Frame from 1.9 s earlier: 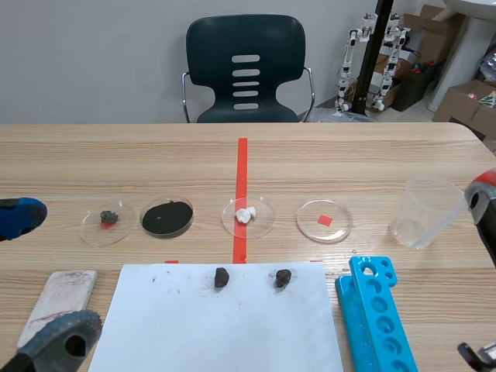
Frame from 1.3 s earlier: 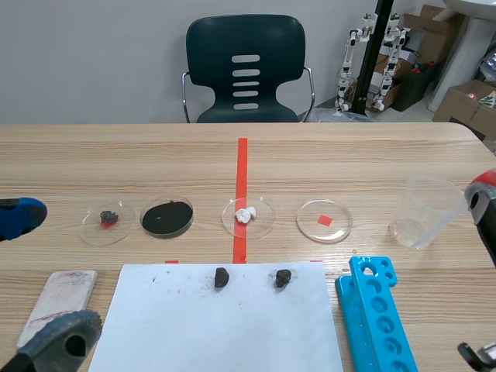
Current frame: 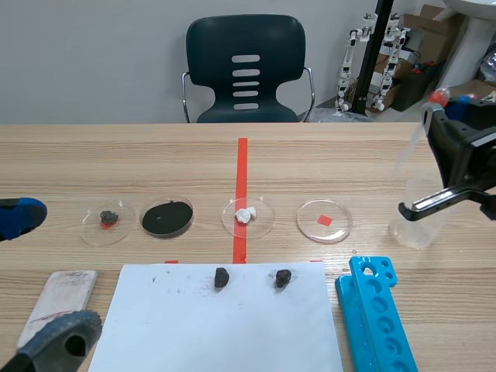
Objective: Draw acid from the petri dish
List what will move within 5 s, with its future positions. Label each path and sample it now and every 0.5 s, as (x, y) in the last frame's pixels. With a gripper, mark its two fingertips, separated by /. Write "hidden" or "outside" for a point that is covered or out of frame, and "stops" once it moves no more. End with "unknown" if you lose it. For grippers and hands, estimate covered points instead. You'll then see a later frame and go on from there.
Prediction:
clear plastic dropper with red bulb: (420, 129) (375, 143) (349, 176) (350, 188) (352, 194) stops
robot's right gripper: (429, 115)/(433, 114) (381, 131)/(384, 130) (353, 163)/(356, 162) (355, 177)/(357, 176) (356, 175)/(358, 174) (356, 180)/(359, 179) stops

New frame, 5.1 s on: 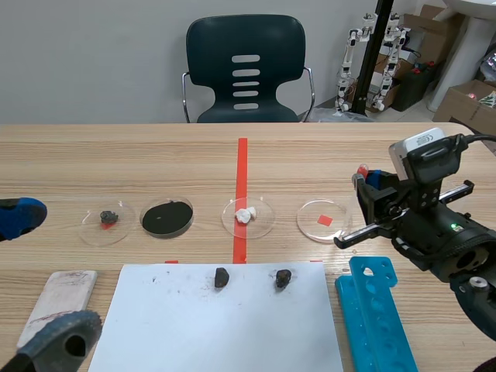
clear plastic dropper with red bulb: (354, 195) (354, 195) (354, 195) (354, 195) (354, 195) (354, 195) (357, 181) (366, 156) (362, 150) stops
robot's right gripper: (358, 181)/(362, 180) (358, 181)/(362, 179) (358, 181)/(362, 179) (357, 182)/(363, 179) (357, 182)/(363, 179) (357, 181)/(363, 179) (362, 163)/(368, 161) (370, 136)/(377, 134) (369, 131)/(376, 128) stops

